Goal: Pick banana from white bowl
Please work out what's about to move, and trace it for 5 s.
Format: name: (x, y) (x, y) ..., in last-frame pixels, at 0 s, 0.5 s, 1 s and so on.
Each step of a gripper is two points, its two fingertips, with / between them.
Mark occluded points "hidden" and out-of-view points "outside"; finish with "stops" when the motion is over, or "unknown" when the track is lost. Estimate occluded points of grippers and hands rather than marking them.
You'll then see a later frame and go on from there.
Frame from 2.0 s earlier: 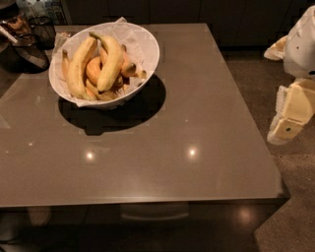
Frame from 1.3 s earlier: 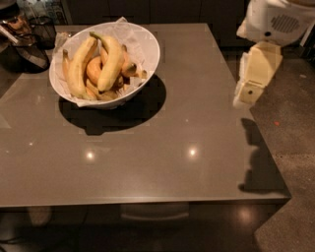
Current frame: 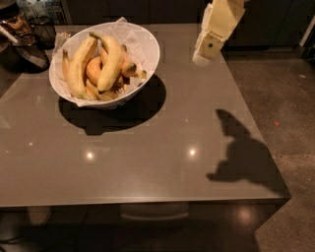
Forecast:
robot gripper: (198, 62)/(209, 0) (180, 55)/(194, 0) (169, 54)/(185, 0) (162, 55)/(180, 0) (130, 45)/(158, 0) (96, 36)/(137, 0) (83, 38)/(134, 1) (90, 49)/(134, 19) (93, 53)/(133, 28) (93, 55)/(133, 32) (94, 59)/(128, 39)

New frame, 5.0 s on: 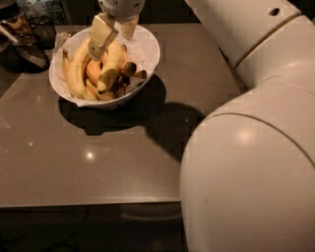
yellow banana: (111, 62) (111, 62) (111, 62) (111, 54) (111, 46) (111, 45) (112, 46) (112, 46) (112, 46) (112, 46) (111, 50)
white bowl: (104, 65) (104, 65) (104, 65) (104, 65) (102, 65) (100, 65) stops
robot gripper: (94, 59)/(128, 39) (90, 62)/(124, 43) (88, 64)/(121, 46) (90, 65)/(124, 49) (91, 67)/(124, 52) (97, 65)/(121, 52) (103, 63)/(117, 53) (101, 55)/(115, 46) (99, 47)/(113, 38) (97, 43)/(111, 34) (94, 46)/(108, 37)

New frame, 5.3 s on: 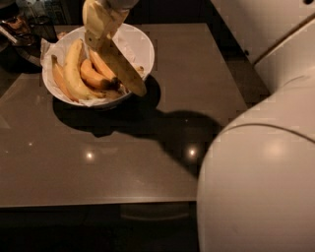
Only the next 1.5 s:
yellow banana: (110, 52) (108, 52) (118, 70) (135, 98)
robot gripper: (92, 48)/(107, 39) (90, 50)/(105, 40) (101, 67)/(116, 56) (119, 91)/(134, 81)

